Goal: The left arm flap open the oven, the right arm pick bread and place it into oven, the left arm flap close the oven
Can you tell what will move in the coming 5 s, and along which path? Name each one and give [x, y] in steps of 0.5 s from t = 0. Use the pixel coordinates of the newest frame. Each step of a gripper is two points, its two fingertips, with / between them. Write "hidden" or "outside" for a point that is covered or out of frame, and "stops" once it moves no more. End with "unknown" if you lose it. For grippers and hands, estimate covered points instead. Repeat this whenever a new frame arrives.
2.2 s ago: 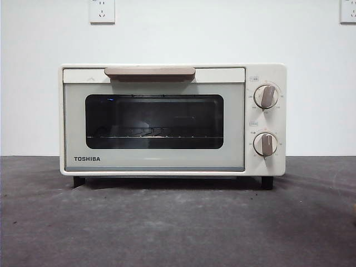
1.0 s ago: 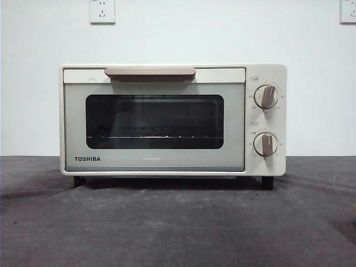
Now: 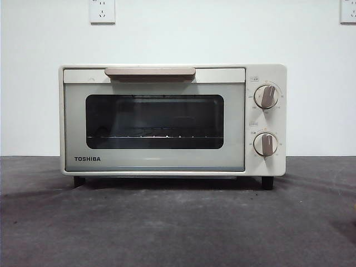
oven door with glass window: [154, 119] [154, 119] [154, 119] [154, 119] [154, 119] [154, 119] [154, 119] [154, 119] [154, 119] [151, 124] [147, 133]
left gripper: outside outside outside outside outside outside [113, 35]/[117, 30] [139, 67]/[143, 63] [142, 71]/[147, 68] [128, 92]/[134, 87] [114, 120]/[121, 113]

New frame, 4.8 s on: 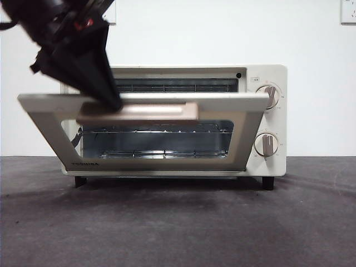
oven door with glass window: [148, 130] [145, 140] [142, 173] [142, 186] stops
golden bread: hidden hidden hidden [350, 3] [263, 36] [198, 95] [188, 115] [186, 116] [188, 115] [189, 118] [189, 122]
left gripper: [115, 111]/[122, 105] [111, 134]/[118, 128] [106, 164]/[113, 158] [92, 81]/[99, 75] outside outside outside outside outside outside outside
right gripper: outside outside outside outside [235, 27]/[264, 40] [187, 81]/[203, 95] [181, 102]/[197, 115] [178, 105]/[196, 117] [168, 104]/[197, 119] [161, 102]/[200, 126] [164, 91]/[209, 119]

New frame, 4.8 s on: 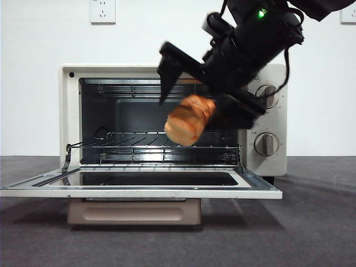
oven door with glass window: [142, 188] [142, 188] [142, 188] [142, 188] [142, 188] [142, 188] [142, 188] [142, 188] [144, 187] [146, 177] [148, 148]
golden bread: [190, 120] [189, 124] [187, 128] [187, 128] [187, 128] [187, 128] [187, 128] [187, 128] [188, 128] [189, 125] [189, 122]
left gripper: outside outside outside [23, 32]/[31, 27] [11, 100]/[17, 95] [0, 161]/[3, 156] outside [1, 214]/[5, 211] [2, 217]/[8, 213] [9, 208]/[15, 203] [29, 172]/[34, 167]
right gripper: [160, 104]/[201, 130] [169, 75]/[218, 107] [183, 45]/[237, 82] [278, 0]/[317, 12] outside outside outside outside outside outside outside

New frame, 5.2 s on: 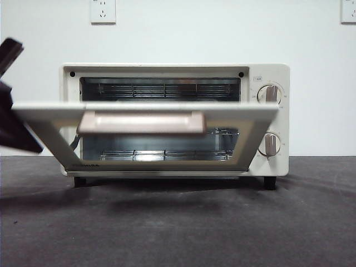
oven door with glass window: [150, 135] [154, 123] [156, 119] stops
left gripper: [38, 154]/[43, 149] [61, 102]/[64, 98] [73, 66]/[75, 63] outside outside outside outside outside outside outside outside

